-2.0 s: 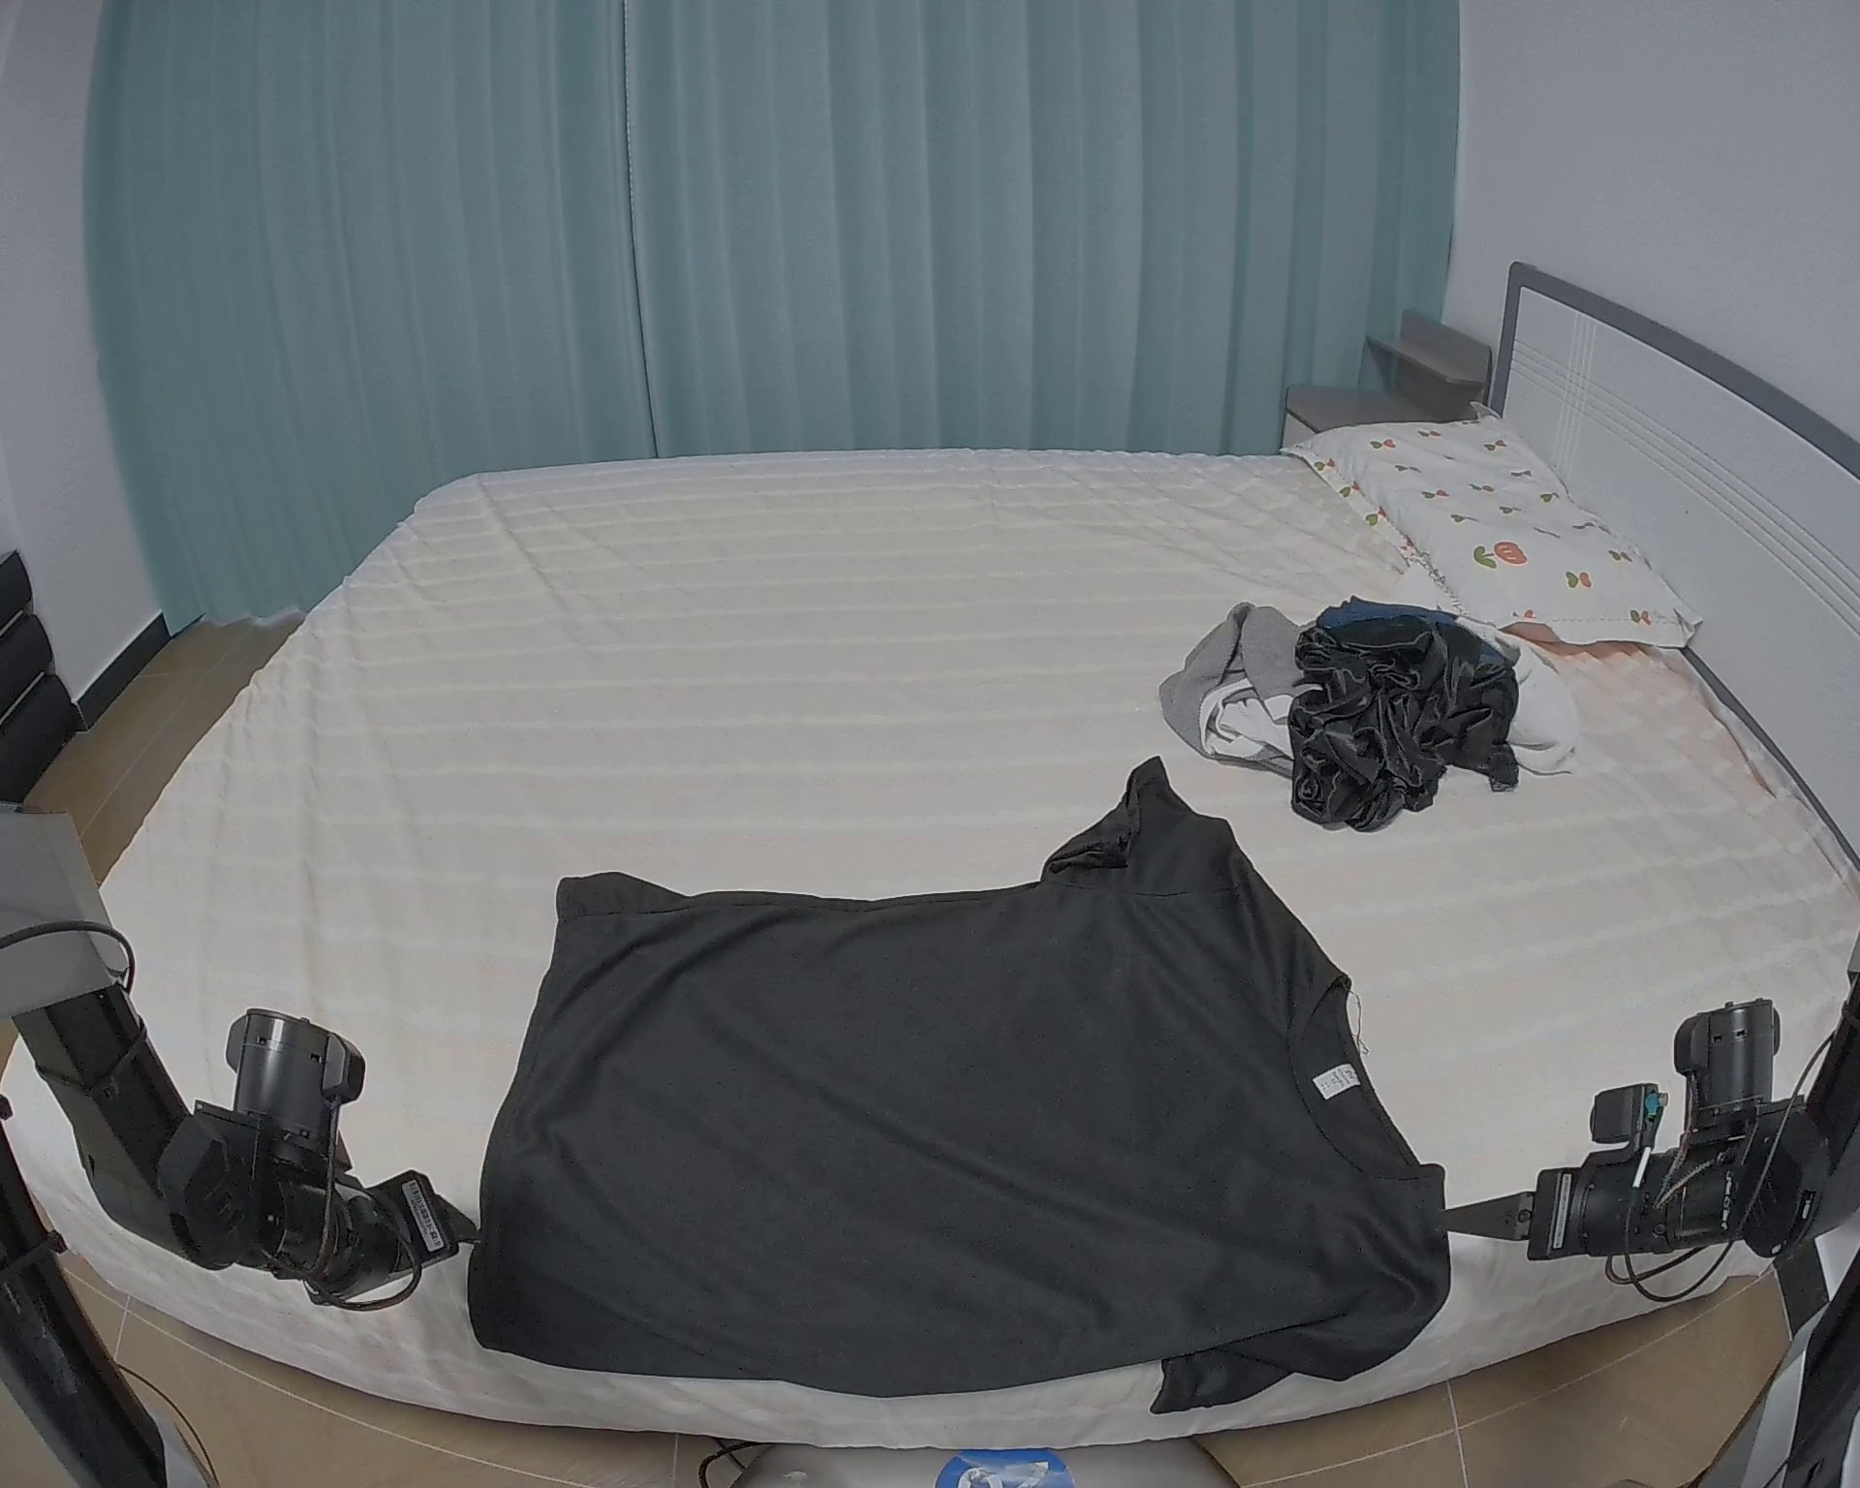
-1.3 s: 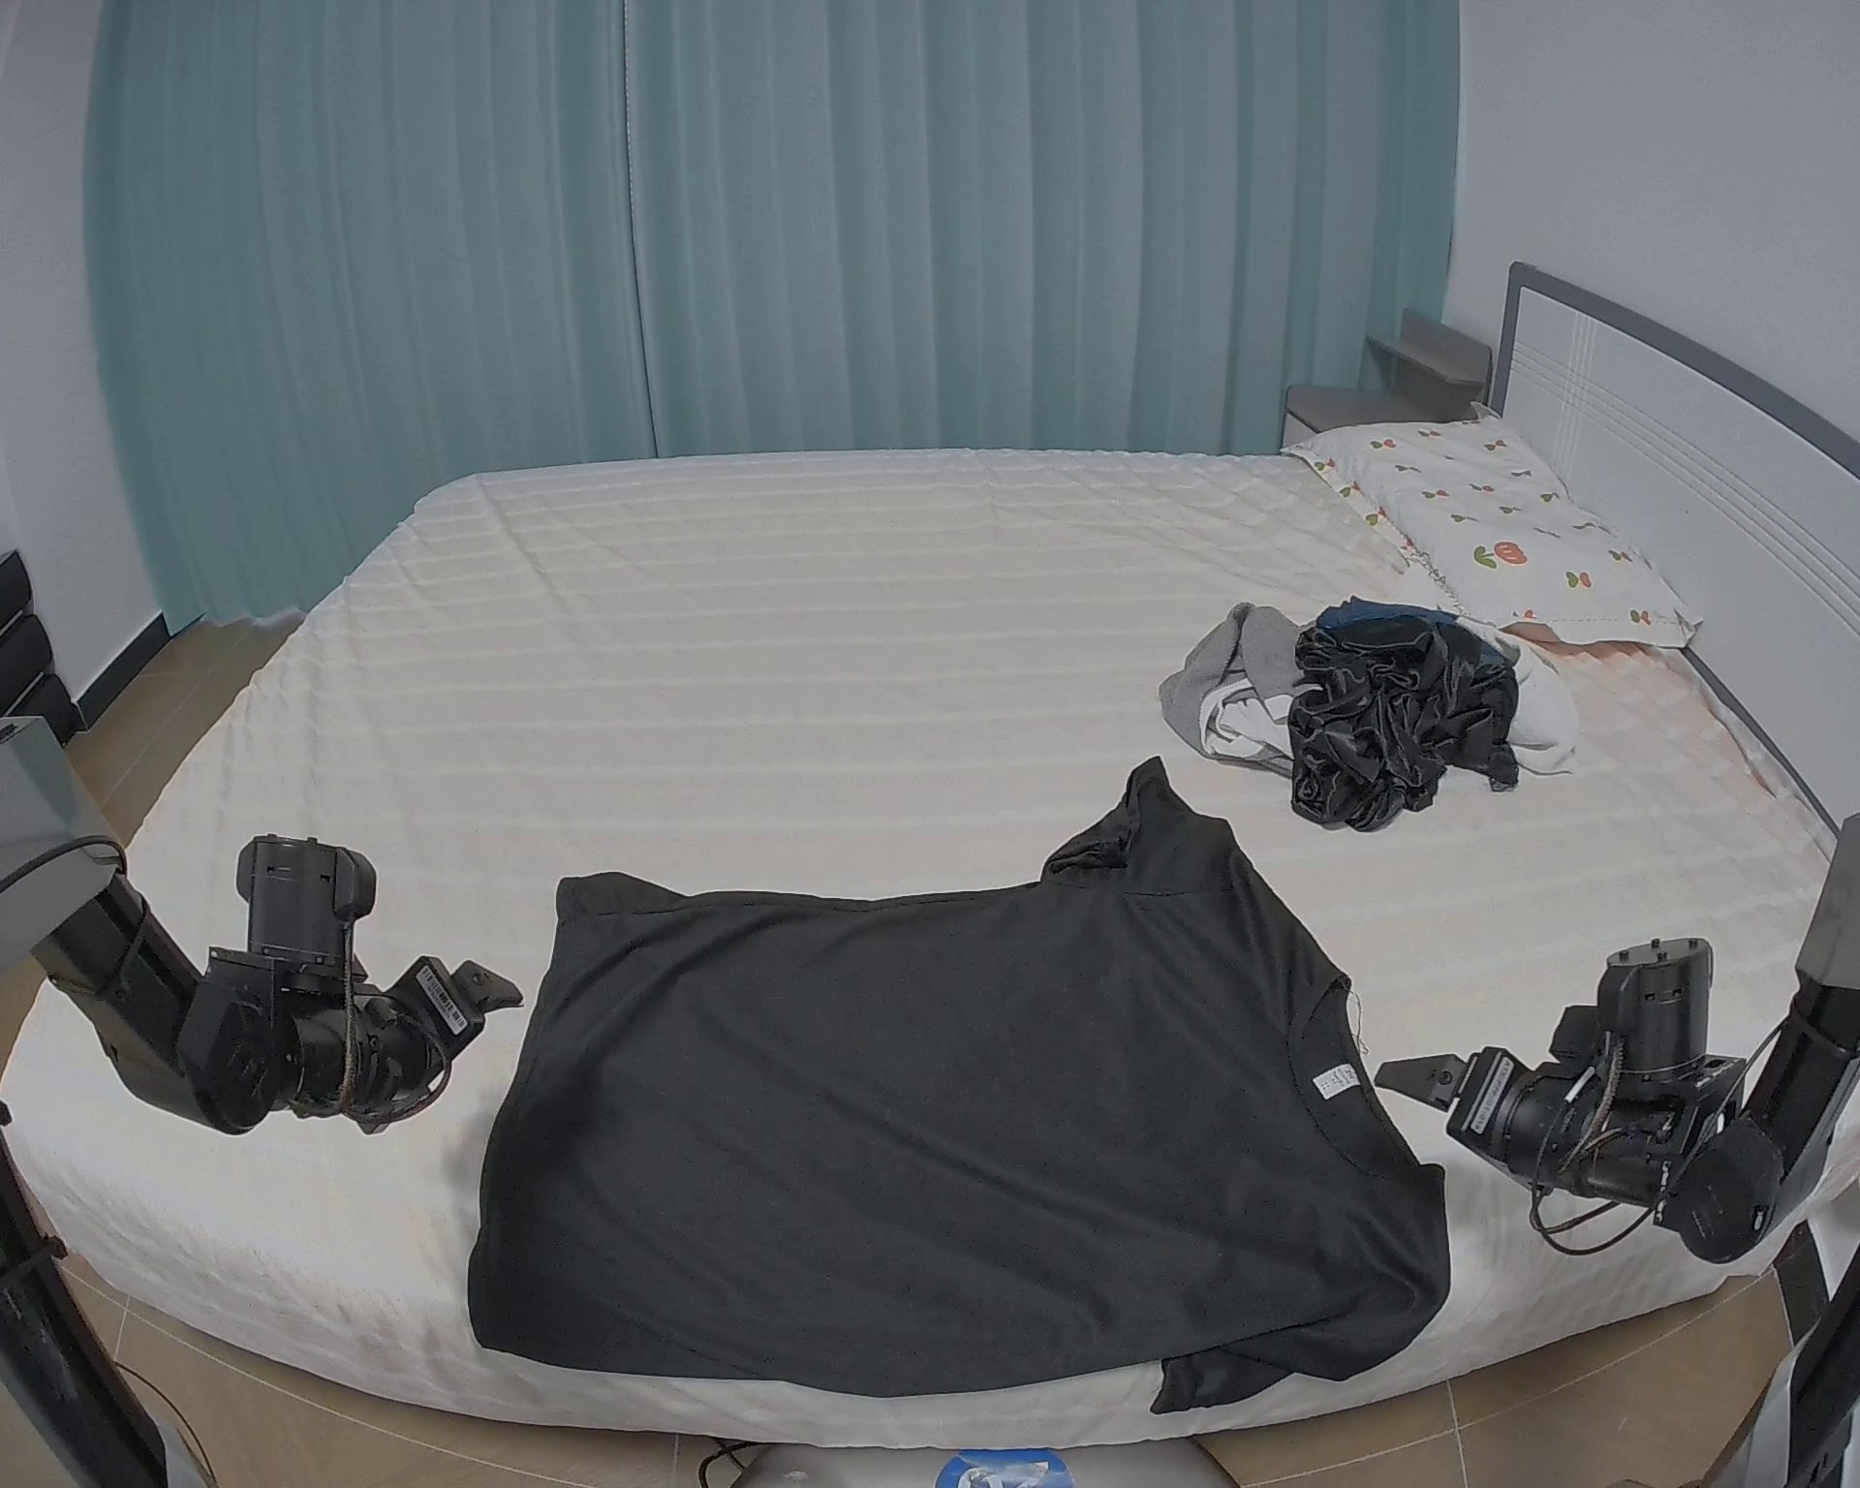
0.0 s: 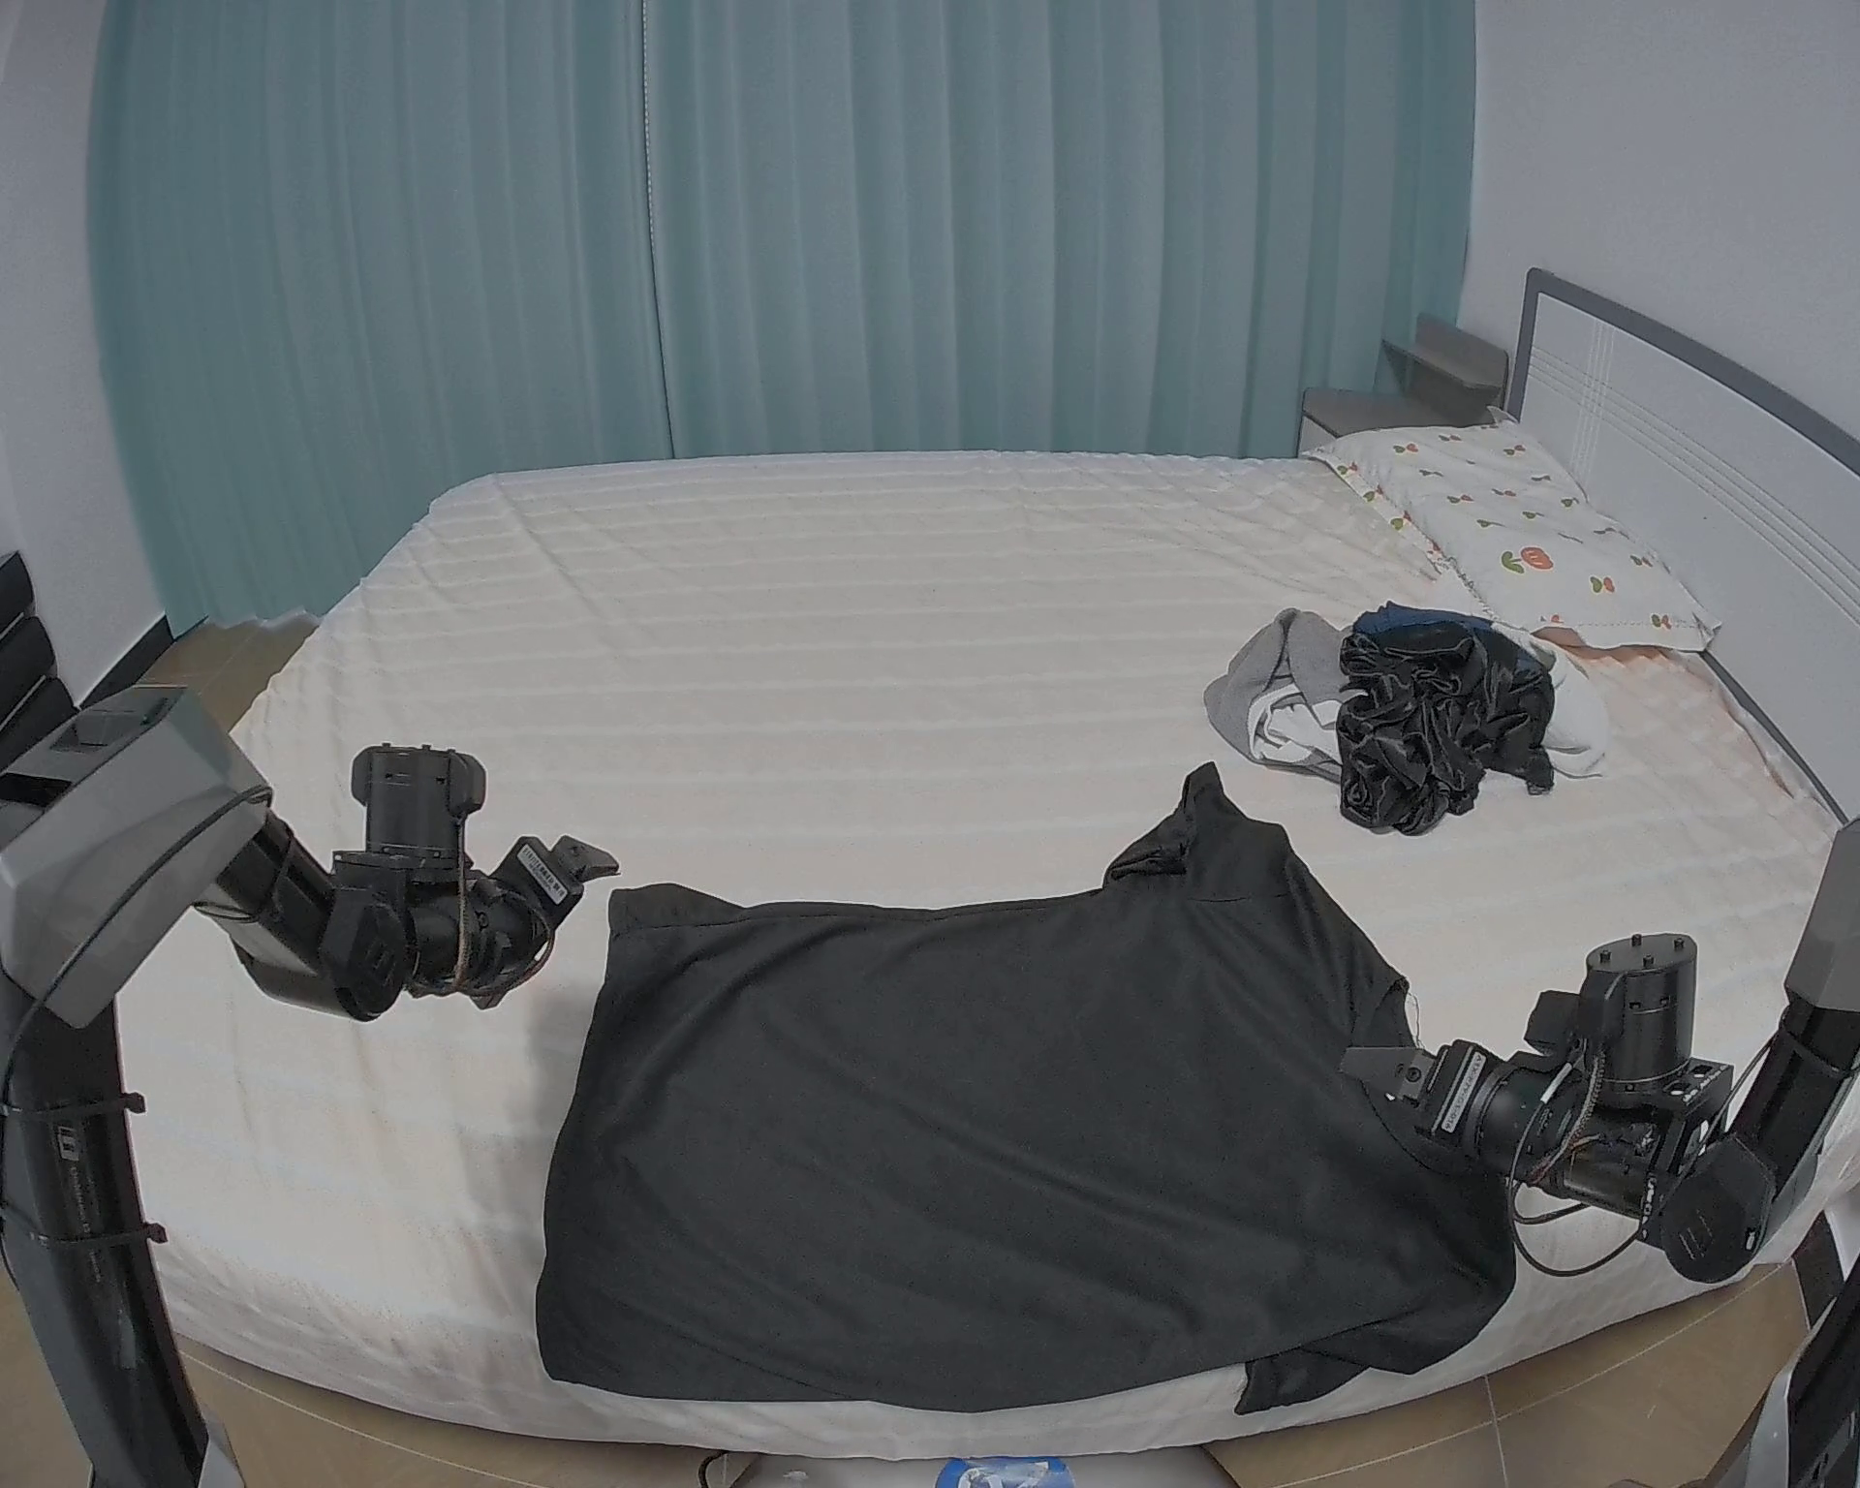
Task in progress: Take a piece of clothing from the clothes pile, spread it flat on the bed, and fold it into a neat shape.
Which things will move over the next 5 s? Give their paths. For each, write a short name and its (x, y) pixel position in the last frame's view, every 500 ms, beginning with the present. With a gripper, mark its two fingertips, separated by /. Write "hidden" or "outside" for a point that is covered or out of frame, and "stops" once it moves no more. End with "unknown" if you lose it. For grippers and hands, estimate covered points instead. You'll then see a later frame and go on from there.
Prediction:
robot's left gripper: (545, 952)/(620, 861) (603, 932)/(687, 860) (614, 940)/(695, 875) (607, 883)/(612, 879) (586, 868)/(591, 863) (553, 900)/(615, 848) (504, 944)/(580, 867) (501, 1006)/(571, 918) (547, 1040)/(609, 939) stops
robot's right gripper: (1352, 1050)/(1442, 1099) (1348, 1055)/(1438, 1104) (1343, 1062)/(1433, 1109) (1343, 1063)/(1433, 1111) (1354, 1019)/(1439, 1072) (1339, 934)/(1421, 993) (1331, 878)/(1412, 938) (1283, 843)/(1364, 892) (1261, 835)/(1338, 879) (1314, 872)/(1317, 874) (1343, 889)/(1346, 892)

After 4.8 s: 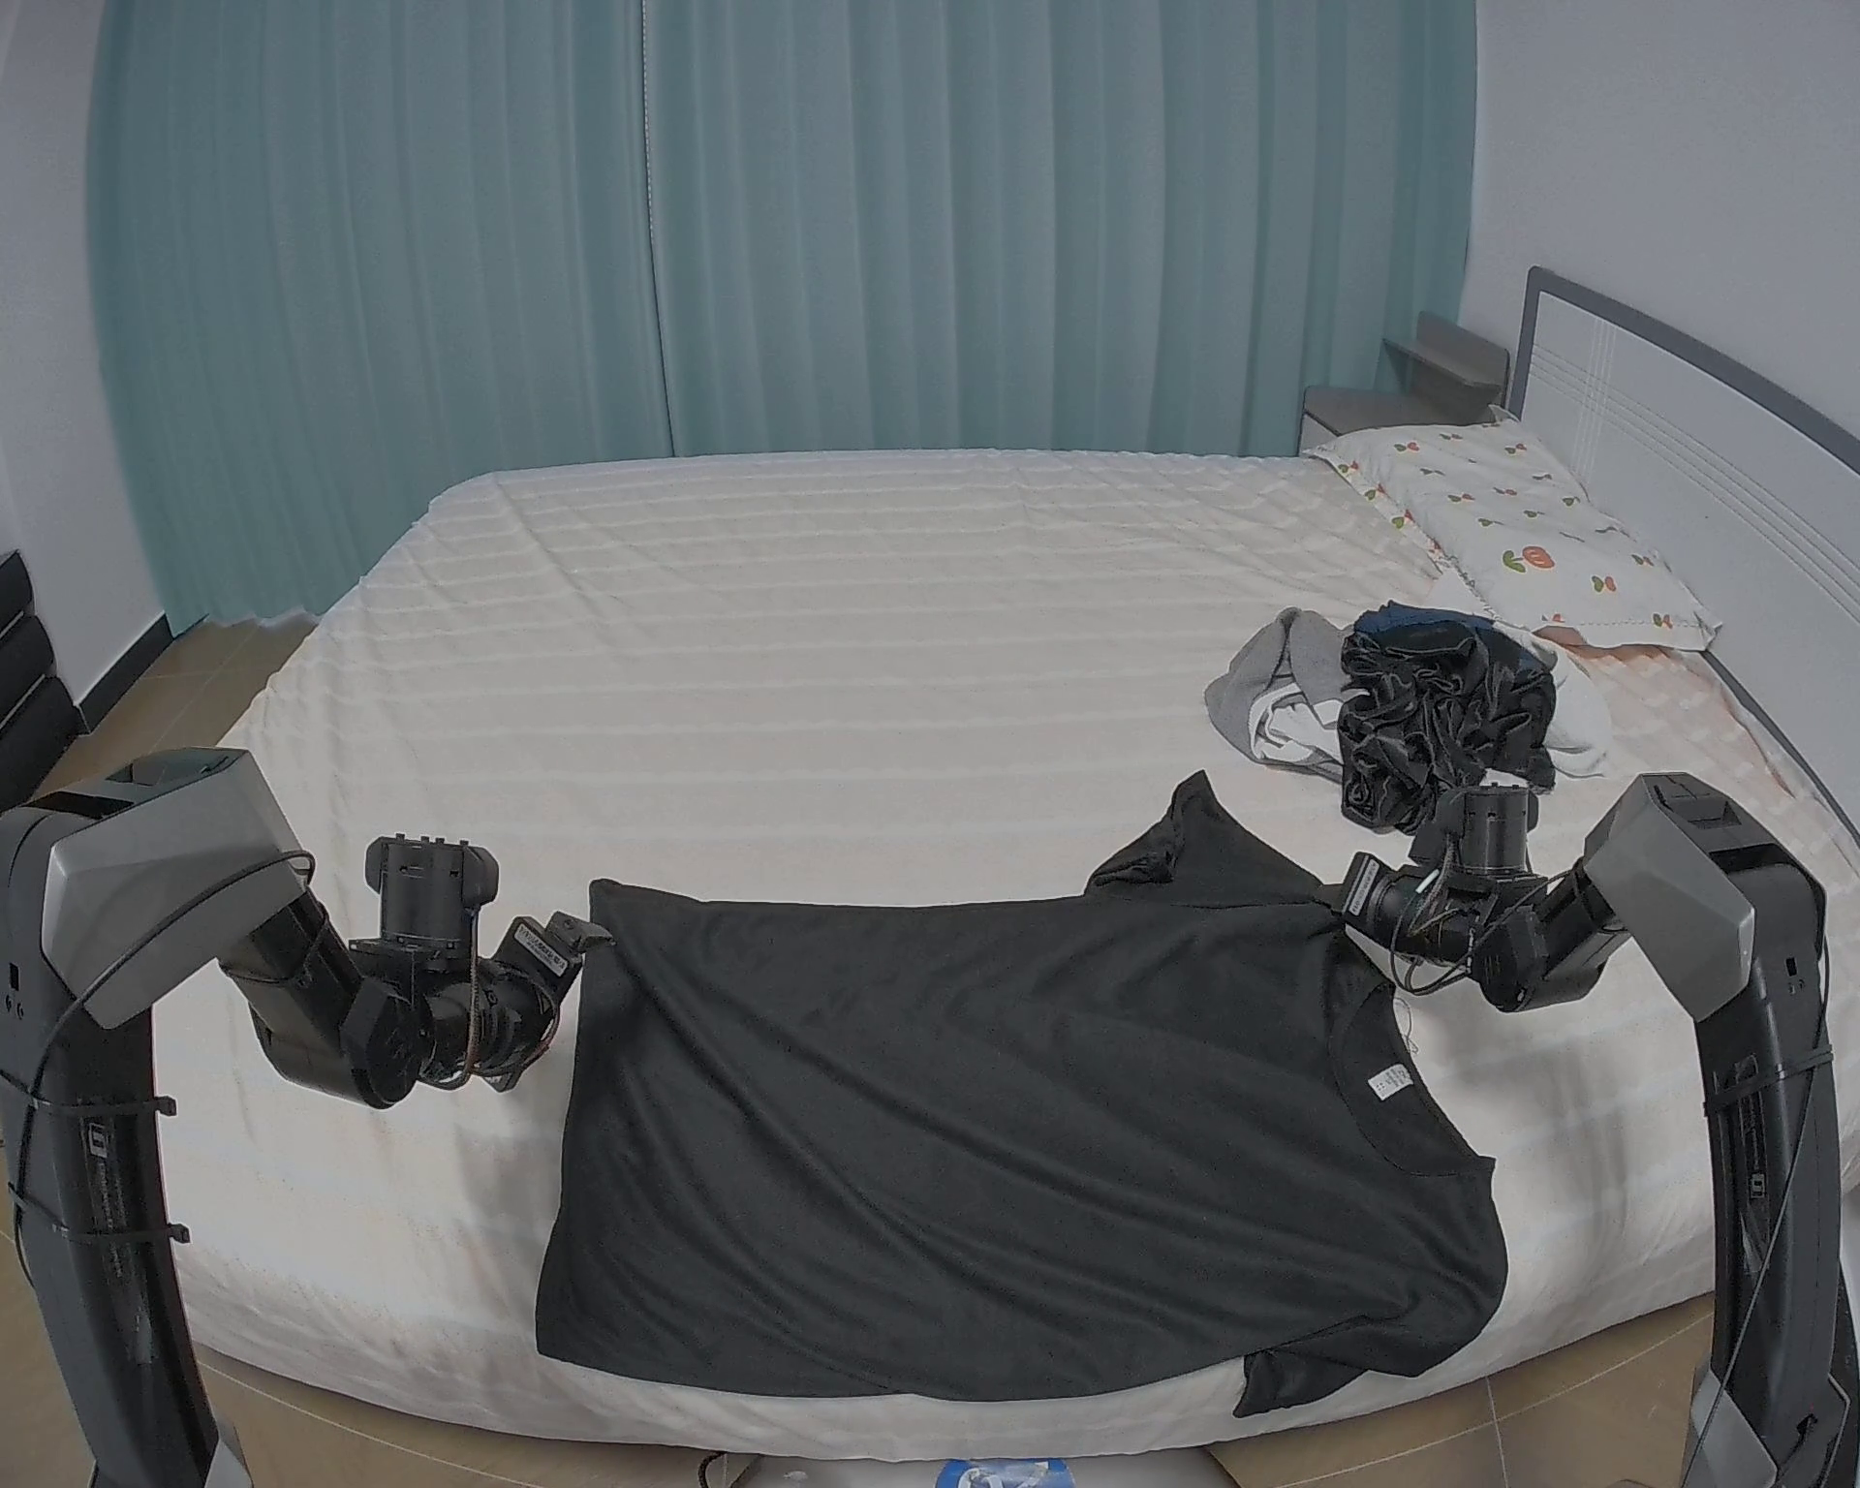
black T-shirt: (1020, 1128) (1023, 1131) (1023, 1131) (1022, 1099) (1021, 1068) (1020, 1049) stops
robot's left gripper: (547, 1042)/(607, 940) (546, 1051)/(607, 949) (542, 1055)/(603, 949) (537, 1154)/(608, 1050) (546, 1224)/(641, 1148) (555, 1252)/(657, 1188) (585, 1217)/(593, 1213) (576, 1207)/(583, 1203) (521, 1250)/(628, 1191) (560, 1226)/(585, 1212) (543, 1229)/(549, 1226)
robot's right gripper: (1333, 885)/(1337, 887) (1340, 876)/(1377, 899) (1360, 872)/(1428, 929) (1438, 986)/(1507, 1052) (1451, 1000)/(1521, 1065) (1449, 1005)/(1519, 1069) (1438, 1057)/(1514, 1110) (1411, 1121)/(1489, 1162) (1408, 1127)/(1487, 1168) (1404, 1121)/(1483, 1163) (1396, 1102)/(1474, 1145)

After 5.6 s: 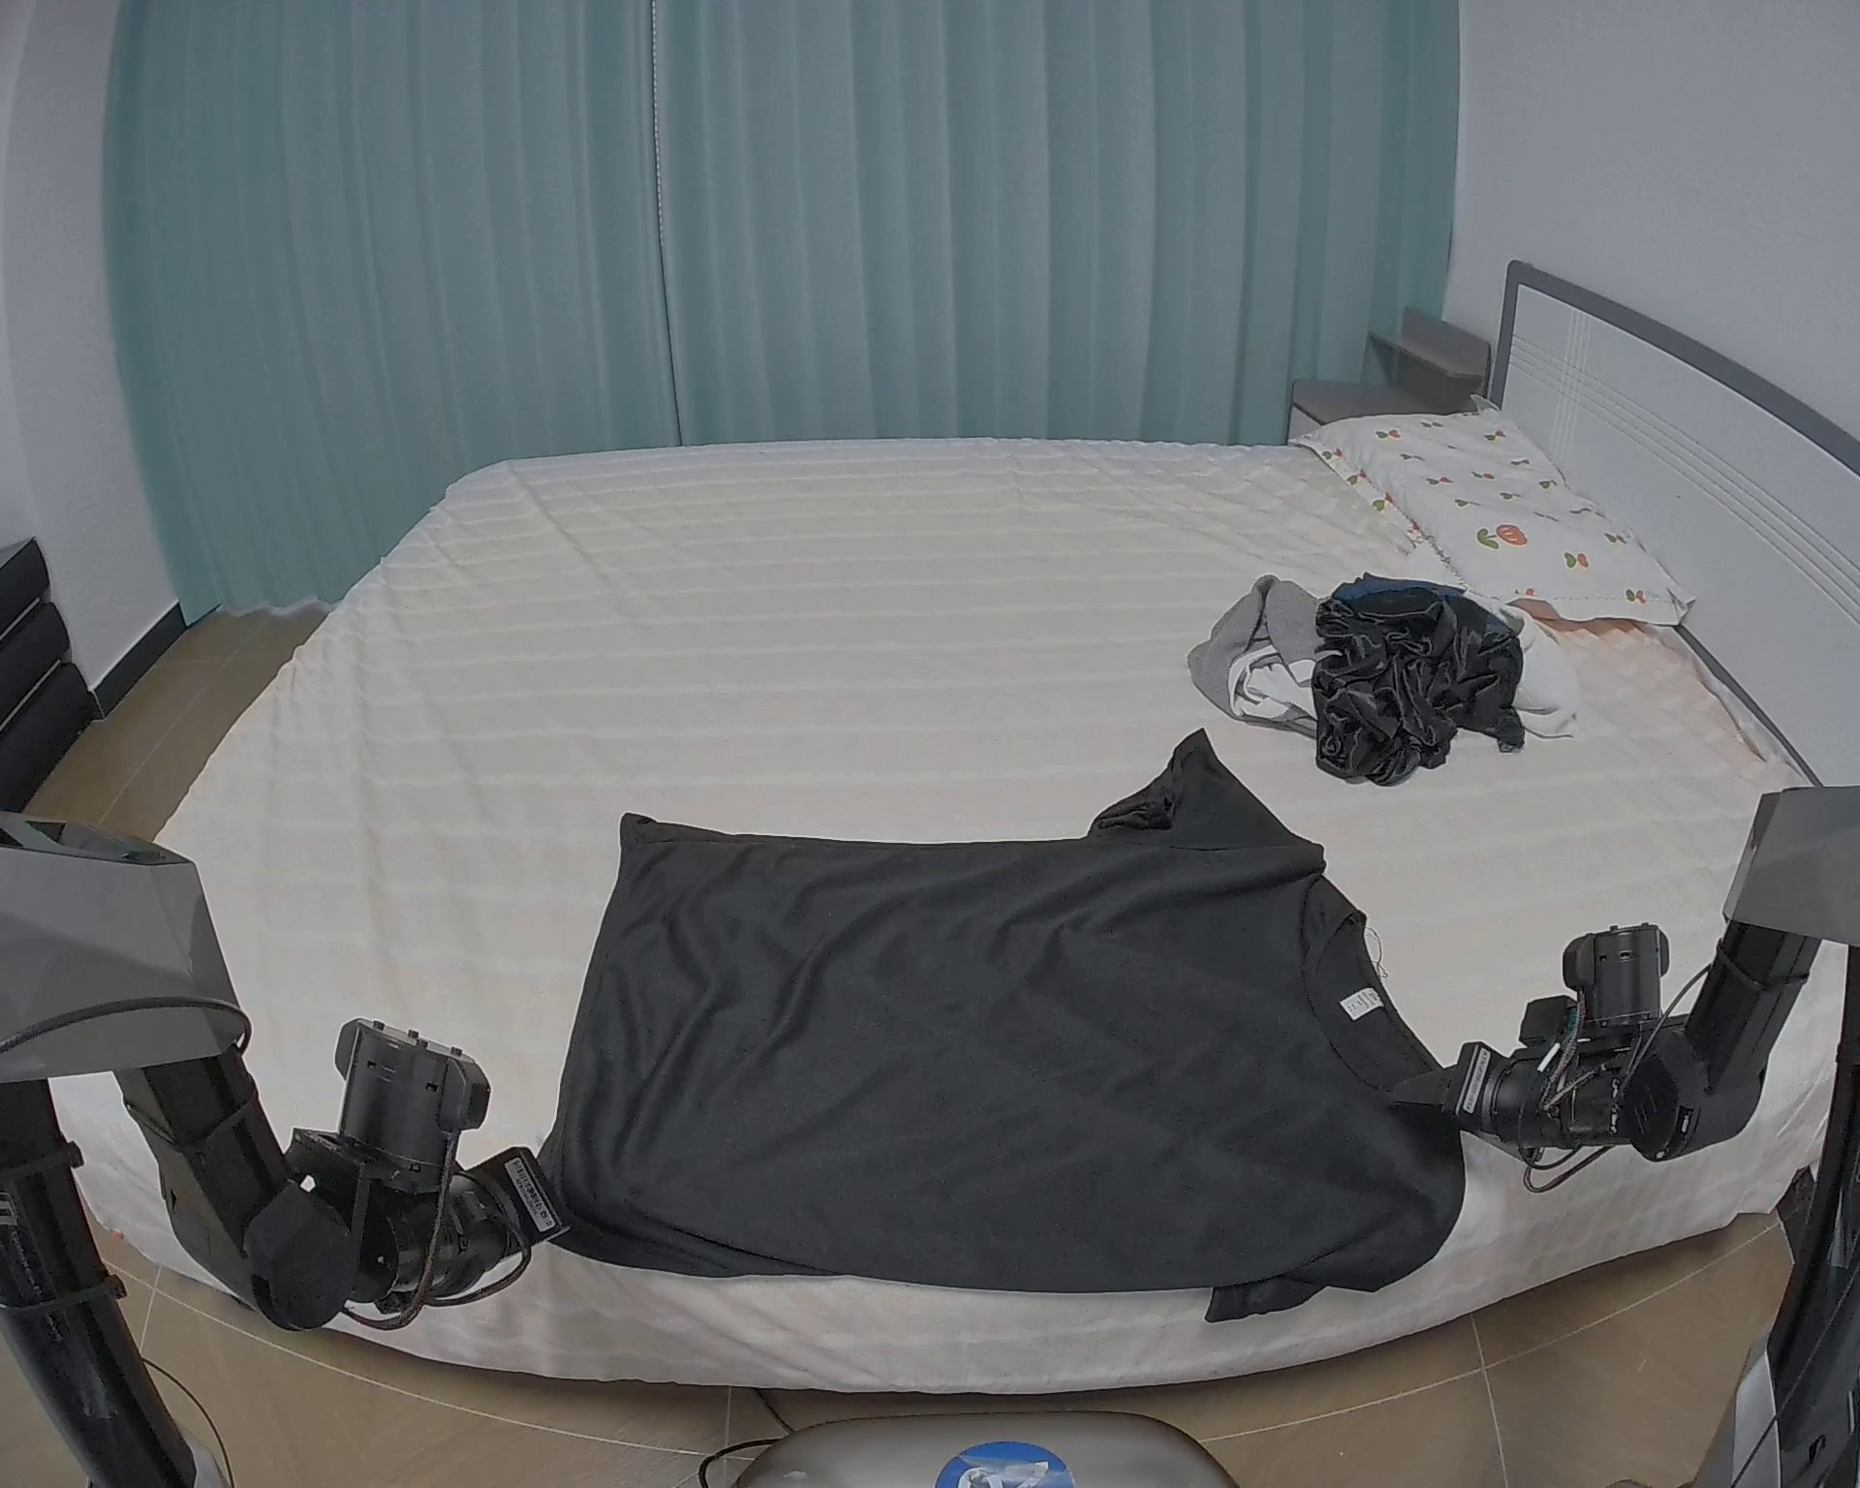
black T-shirt: (1008, 1052) (1006, 1045) (1004, 1039) (1002, 1033) (1000, 1027) (999, 1023) (992, 1007) (982, 990) stops
robot's left gripper: (531, 1209)/(538, 1206) (526, 1183)/(532, 1179) (525, 1143)/(530, 1139) (526, 1153)/(531, 1149) (525, 1154)/(530, 1149) (523, 1152)/(528, 1148) (505, 1129)/(510, 1125) (498, 1117)/(502, 1112) stops
robot's right gripper: (1406, 1084)/(1435, 1100) (1408, 1007)/(1411, 1010) (1355, 938)/(1359, 940) (1324, 923)/(1397, 964) (1371, 981)/(1436, 1026) (1349, 1044)/(1378, 1057) (1353, 980)/(1358, 982) (1304, 933)/(1324, 941) (1308, 937)/(1382, 970) (1323, 1012)/(1394, 1052) (1304, 1076)/(1335, 1090)

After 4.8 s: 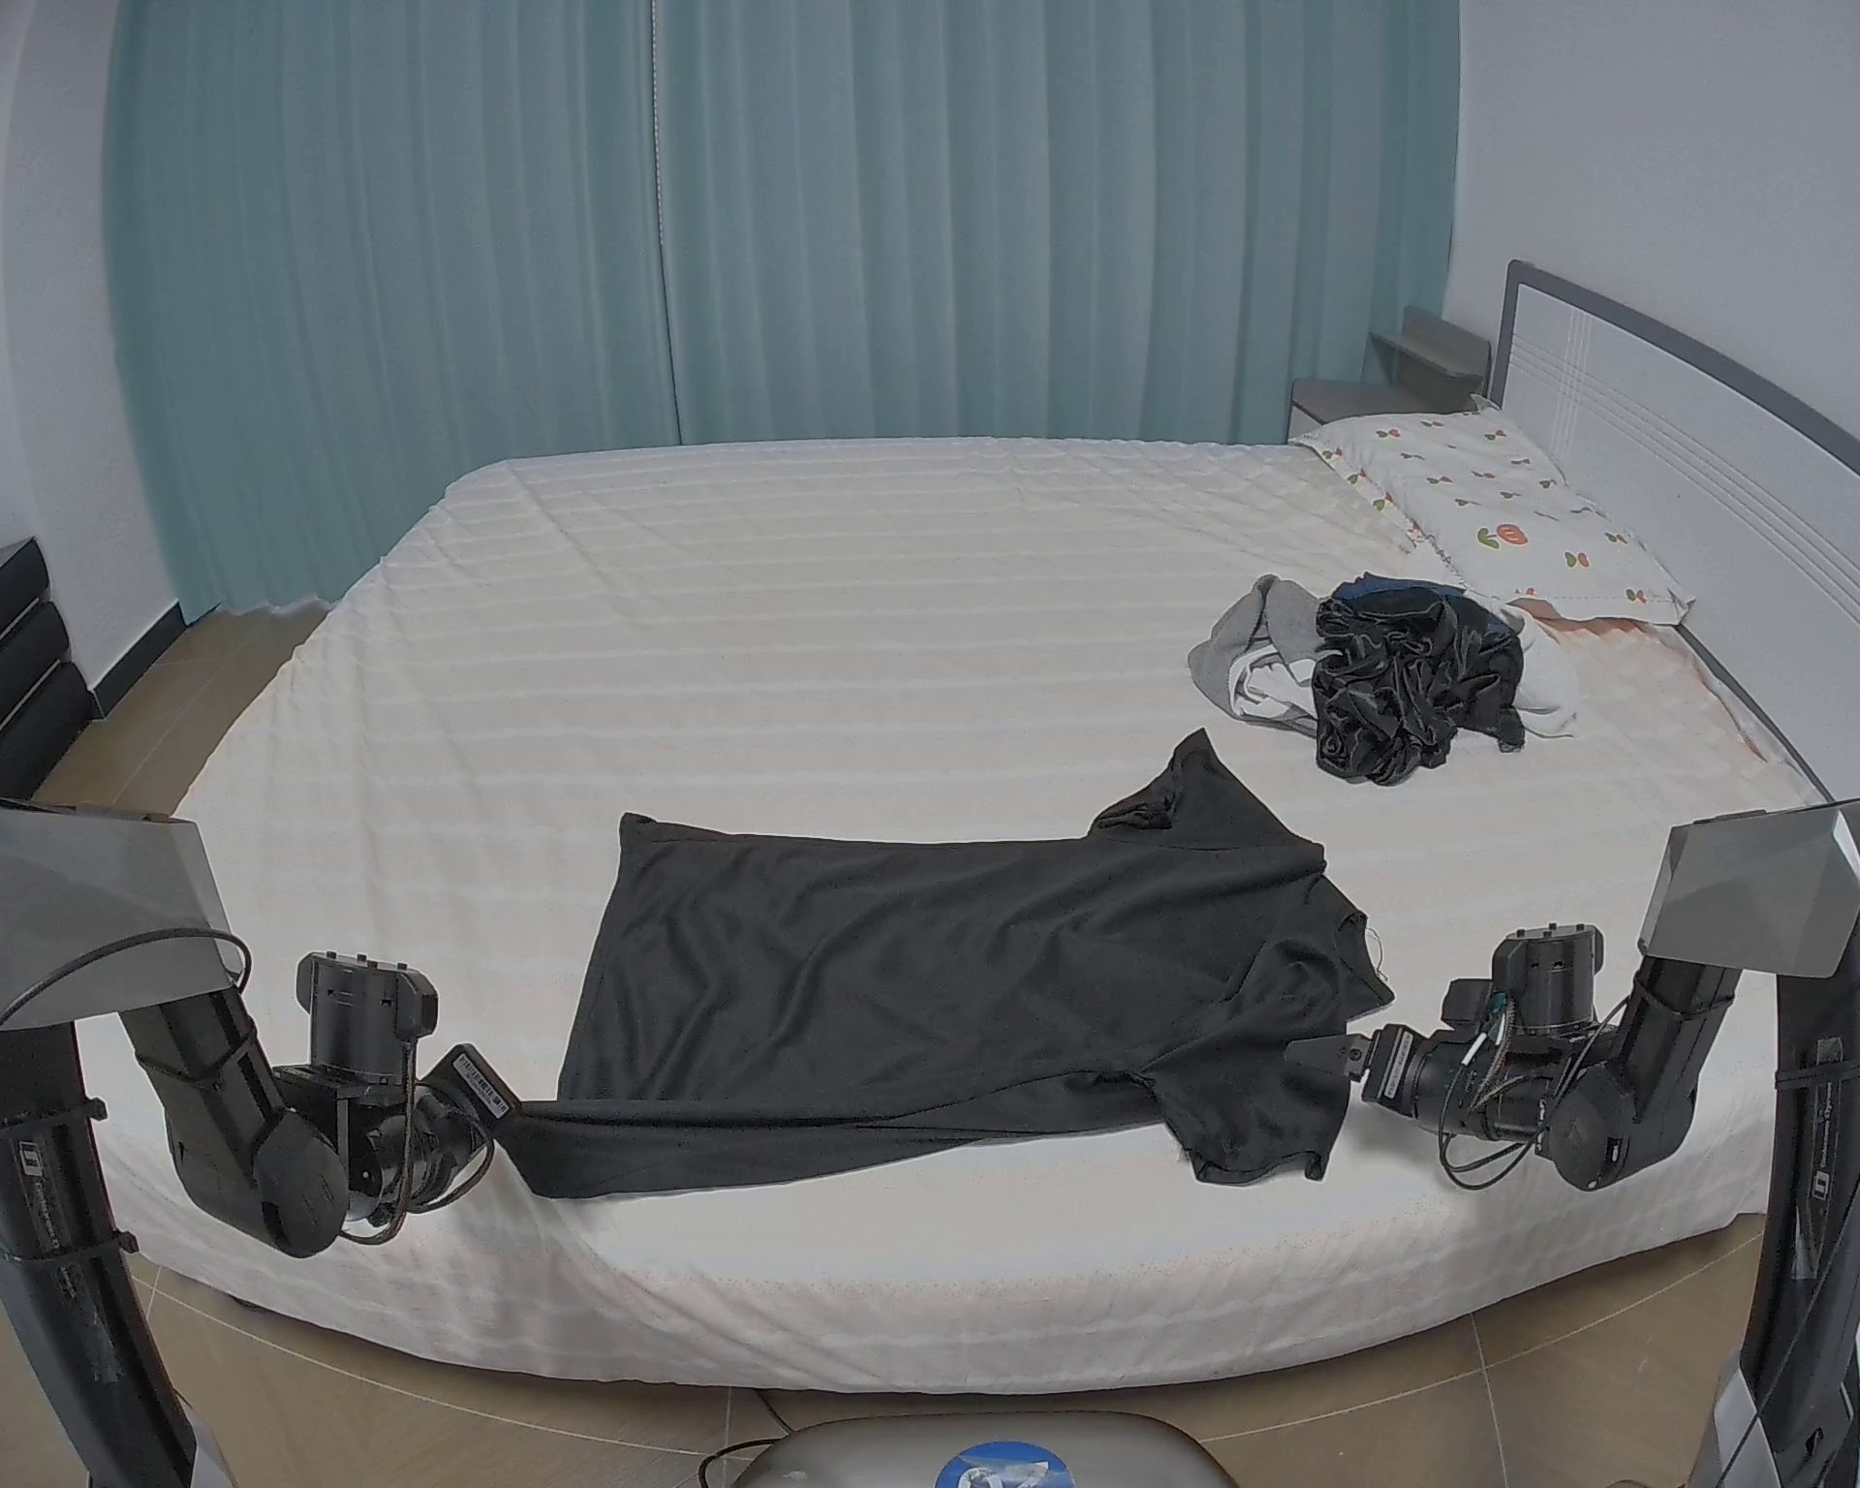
black T-shirt: (979, 985) (989, 1007) (1000, 1032) (1006, 1055) (1003, 1064) (1003, 1064) (1018, 1065) (1034, 1094) (1039, 1130) (1040, 1154) (1040, 1154)
robot's left gripper: (487, 1111)/(492, 1106) (485, 1118)/(490, 1113) (498, 1193)/(504, 1190) (520, 1284)/(527, 1283) (470, 1293)/(596, 1275) (462, 1201)/(582, 1162) (456, 1175)/(568, 1124) (471, 1150)/(569, 1075) (485, 1091)/(576, 1006) (510, 992)/(599, 903) (592, 917)/(672, 836)
robot's right gripper: (1287, 1048)/(1361, 1084) (1362, 1099)/(1366, 1101) (1464, 1152)/(1468, 1153) (1493, 1179)/(1497, 1179) (1450, 1149)/(1531, 1166) (1480, 1054)/(1557, 1085) (1471, 1038)/(1549, 1068) (1443, 1022)/(1522, 1056) (1431, 1007)/(1510, 1046) stops

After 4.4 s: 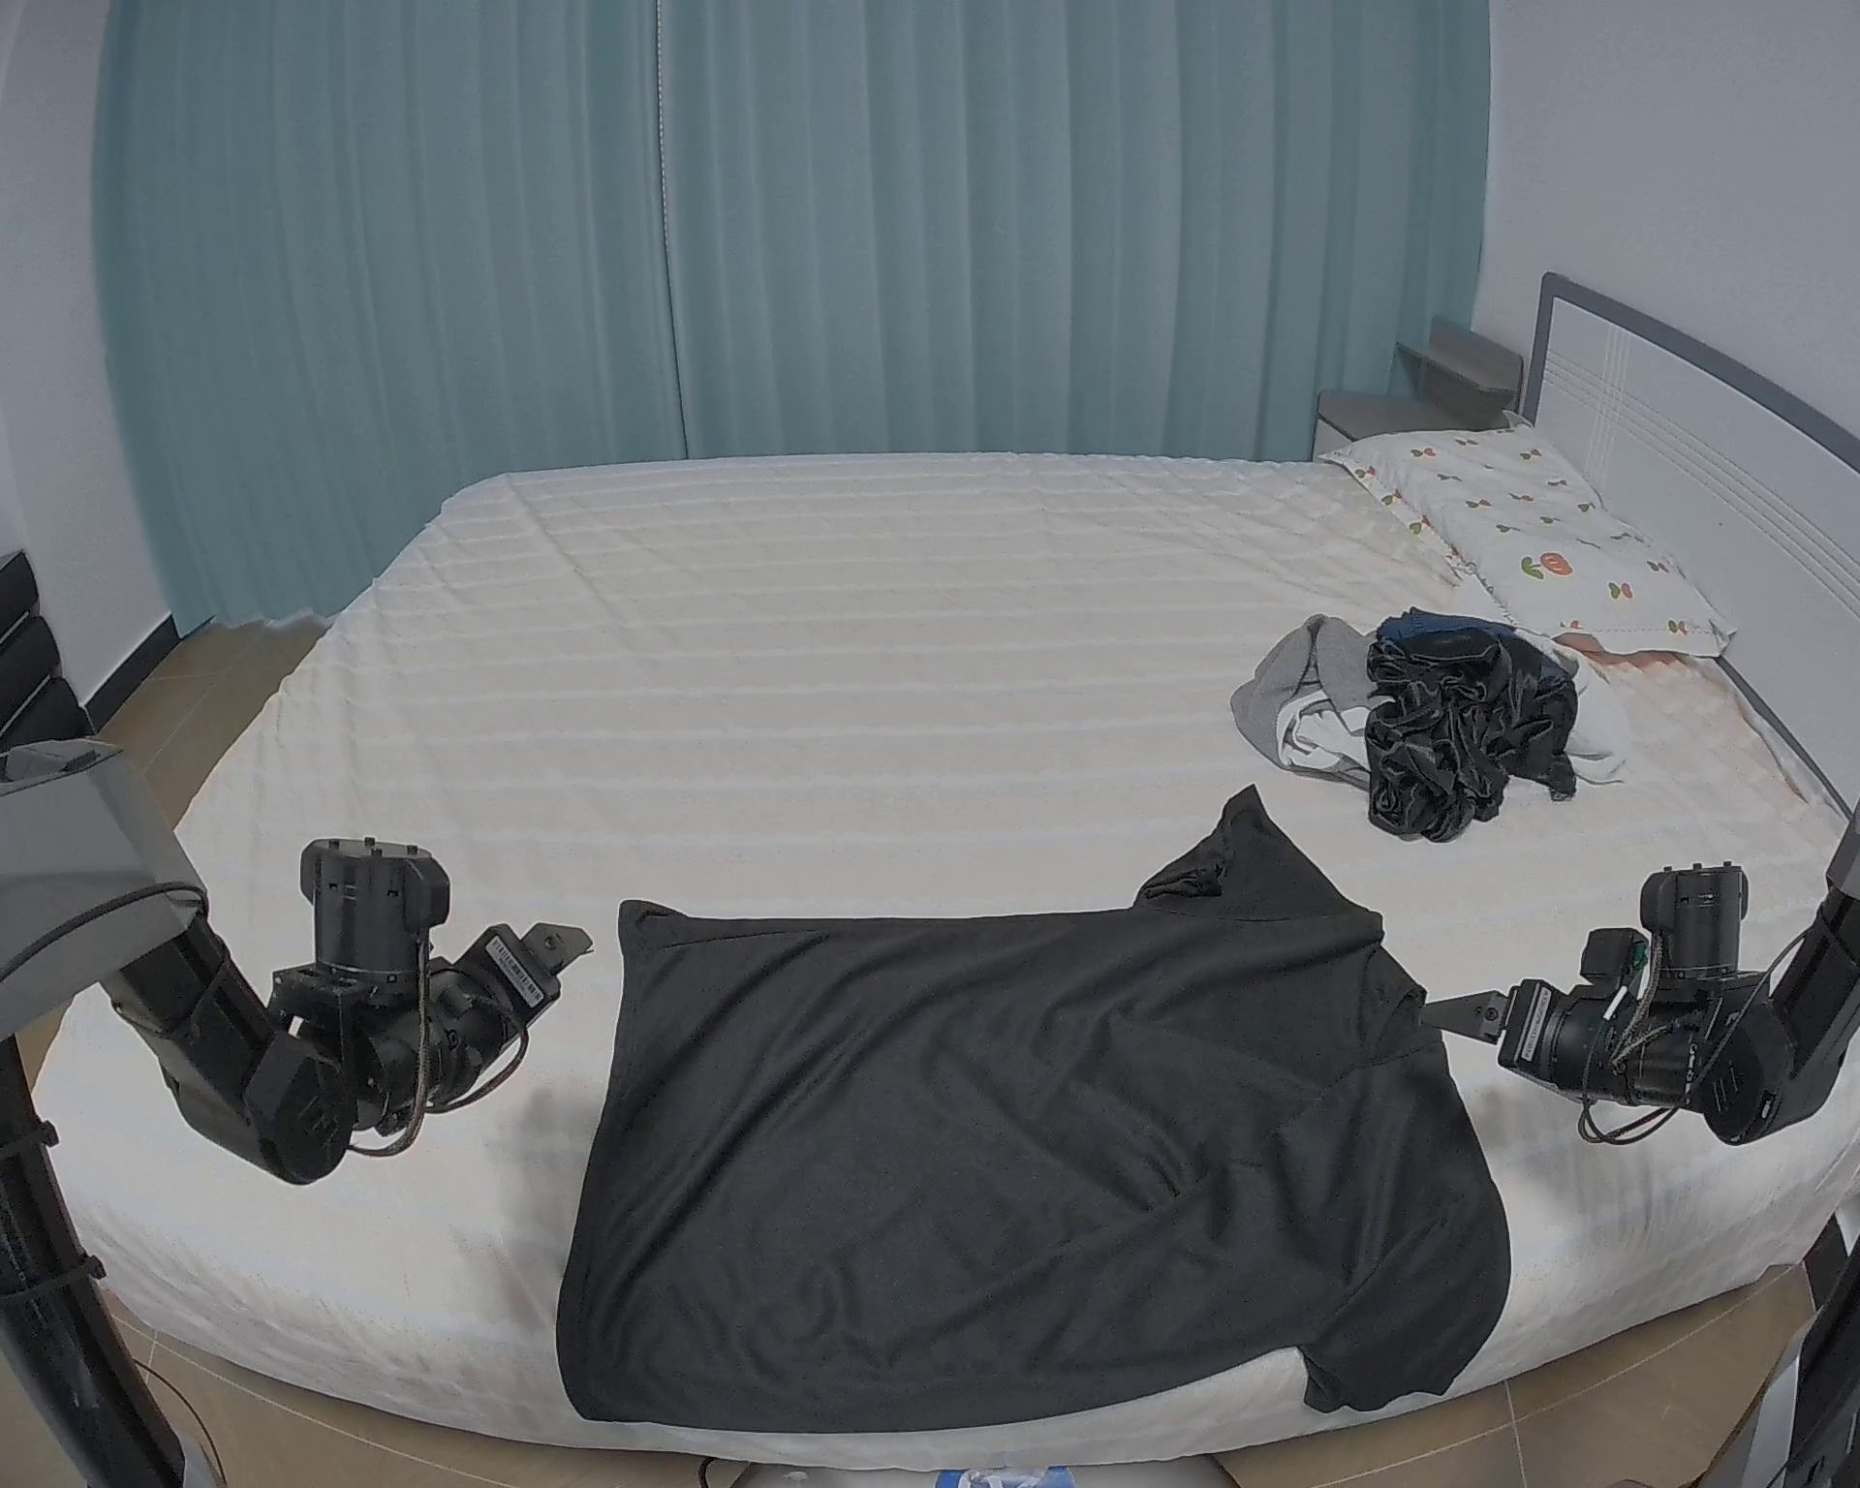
black T-shirt: (1040, 1154) (1040, 1154) (1040, 1154) (1035, 1147) (1028, 1140) (1026, 1139) (1026, 1139) (1029, 1119) (1026, 1080) (1023, 1053) (1026, 1080)
robot's left gripper: (500, 1017)/(590, 928) (577, 919)/(659, 836) (615, 945)/(692, 870) (620, 875)/(625, 870) (592, 864)/(596, 859) (593, 878)/(597, 873) (596, 883)/(600, 878) (595, 867)/(599, 862) (583, 814)/(588, 809) (583, 824)/(588, 819) (558, 874)/(626, 799)
robot's right gripper: (1428, 1005)/(1507, 1045) (1429, 1006)/(1508, 1046) (1422, 1007)/(1502, 1046) (1377, 936)/(1462, 976) (1306, 831)/(1394, 872) (1261, 828)/(1340, 880) (1282, 871)/(1296, 881) (1324, 792)/(1327, 796) (1364, 724)/(1367, 727) (1358, 733)/(1361, 736) (1319, 759)/(1387, 815)

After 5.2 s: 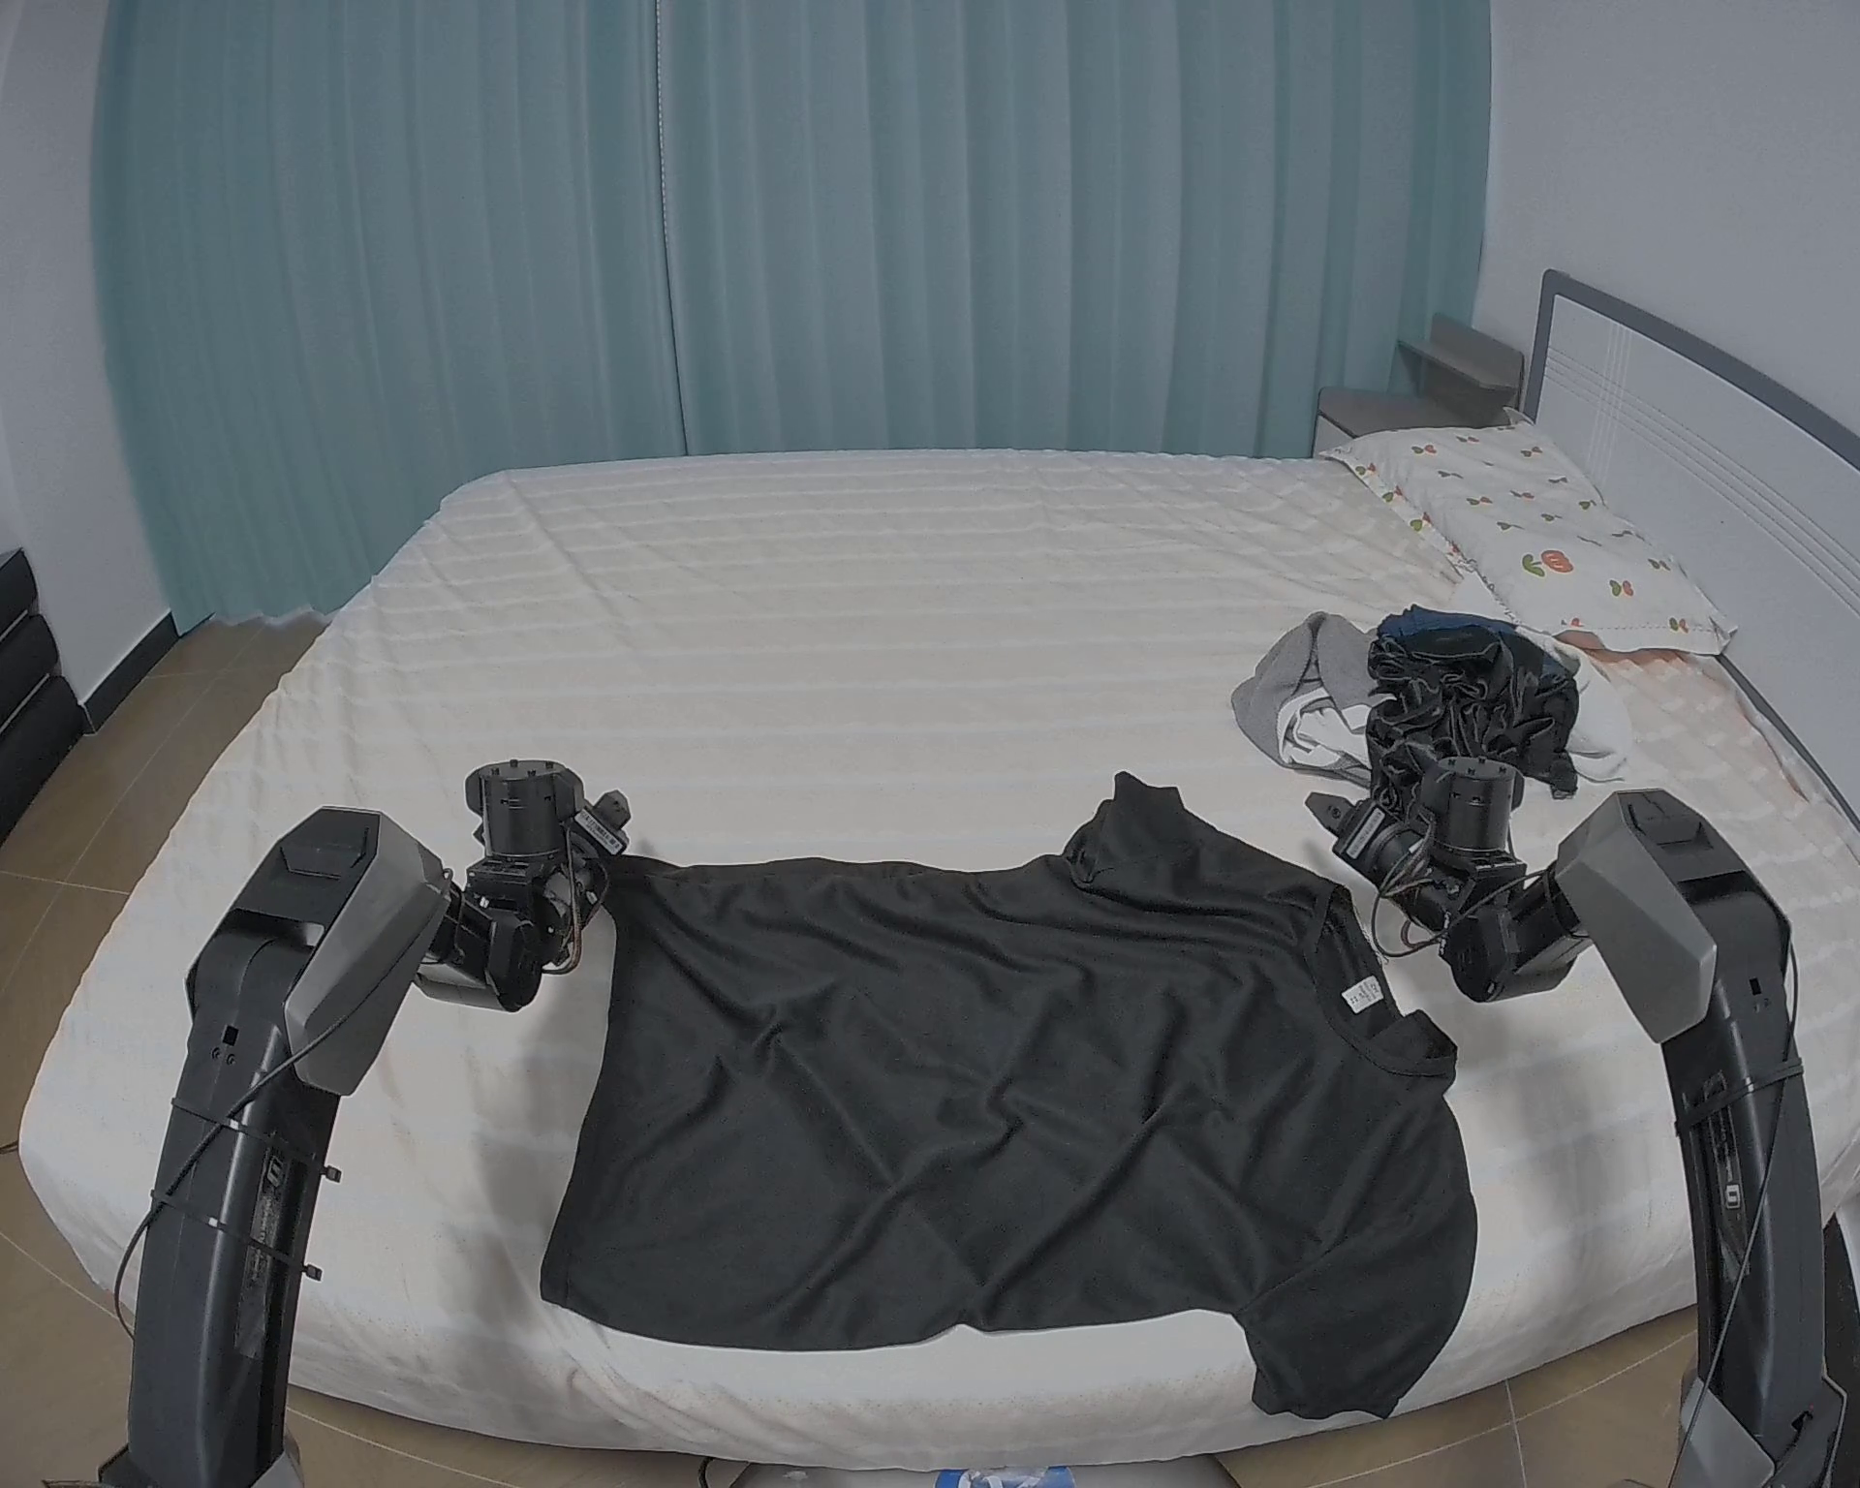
robot's left gripper: (548, 878)/(616, 802) (497, 915)/(566, 835) (477, 1081)/(552, 999) (493, 1138)/(572, 1057) (503, 1159)/(584, 1080) (504, 1164)/(586, 1085) (506, 1166)/(589, 1087) (508, 1180)/(593, 1102) (542, 1232)/(640, 1164) (553, 1270)/(654, 1225) (557, 1276)/(564, 1274)
robot's right gripper: (1325, 800)/(1393, 856) (1363, 859)/(1433, 920) (1390, 915)/(1461, 978) (1333, 838)/(1408, 893) (1291, 859)/(1352, 893) (1347, 871)/(1352, 874) (1381, 867)/(1386, 871) (1374, 855)/(1420, 891) (1385, 875)/(1455, 931) (1417, 926)/(1487, 984) (1410, 1085)/(1490, 1117)

